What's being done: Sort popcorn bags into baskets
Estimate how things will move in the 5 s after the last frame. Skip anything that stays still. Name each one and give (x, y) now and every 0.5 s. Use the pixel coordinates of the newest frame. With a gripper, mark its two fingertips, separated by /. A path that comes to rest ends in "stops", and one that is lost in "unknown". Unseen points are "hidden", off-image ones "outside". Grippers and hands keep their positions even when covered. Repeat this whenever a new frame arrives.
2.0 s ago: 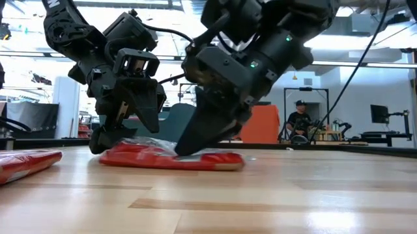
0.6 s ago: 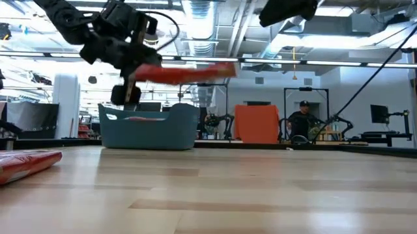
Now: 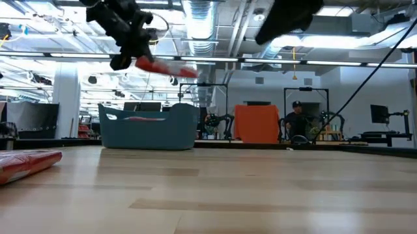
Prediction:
red popcorn bag: (166, 68) (149, 110) (149, 114) stops
red popcorn bag: (17, 165) (17, 165) (17, 165) (17, 165) (17, 165) (17, 165) (28, 164) (86, 157) (121, 153) (123, 153) (129, 152)
robot's left gripper: (155, 62)/(155, 62) (142, 104)/(142, 104) (140, 113)/(144, 110) (143, 89)/(153, 77) (115, 63)/(125, 45) (104, 54)/(114, 38) (102, 58)/(112, 42) (96, 68)/(106, 54) (92, 122)/(104, 108) (101, 138)/(113, 125) (105, 160)/(117, 145)
robot's right gripper: (254, 40)/(256, 43) (257, 43)/(259, 46) (254, 45)/(257, 49) (249, 40)/(252, 44) (175, 17)/(177, 28) (41, 72)/(49, 80) (38, 140)/(44, 147) (117, 159)/(123, 159) (129, 111)/(133, 113) (132, 141)/(138, 140) (153, 160)/(157, 157)

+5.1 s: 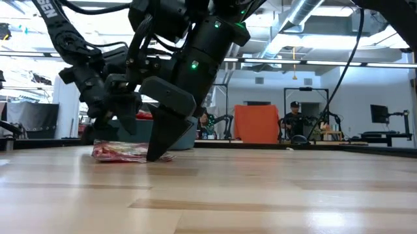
red popcorn bag: (131, 151) (137, 132) (142, 112) (161, 71) (160, 85) (156, 99) (155, 103) (154, 106) stops
robot's left gripper: (110, 160)/(121, 144) (102, 164)/(110, 152) (117, 131)/(118, 129) (157, 56)/(158, 54) (154, 80)/(155, 80) (154, 101)/(155, 100) (151, 104)/(158, 97) (148, 101)/(158, 87) (147, 84)/(156, 68) (153, 44)/(155, 26) (145, 28)/(141, 4)
robot's right gripper: (153, 160)/(158, 157) (154, 159)/(158, 157) (186, 125)/(189, 123) (224, 68)/(226, 68) (236, 75)/(237, 73) (243, 75)/(244, 74) (244, 74)/(245, 73) (246, 73)/(246, 72) (248, 67)/(248, 66) outside outside

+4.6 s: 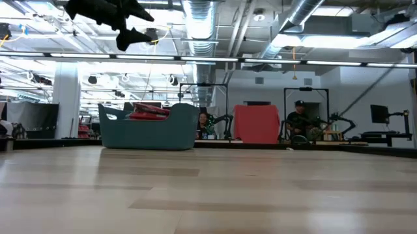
robot's left gripper: (153, 38)/(154, 20) (144, 35)/(140, 10) (109, 16)/outside (118, 42)/(112, 16) (112, 68)/(109, 45) (111, 73)/(108, 53) stops
robot's right gripper: outside outside outside/(345, 7) (331, 28)/(331, 36) (322, 45)/(321, 52) (320, 63)/(320, 68) stops

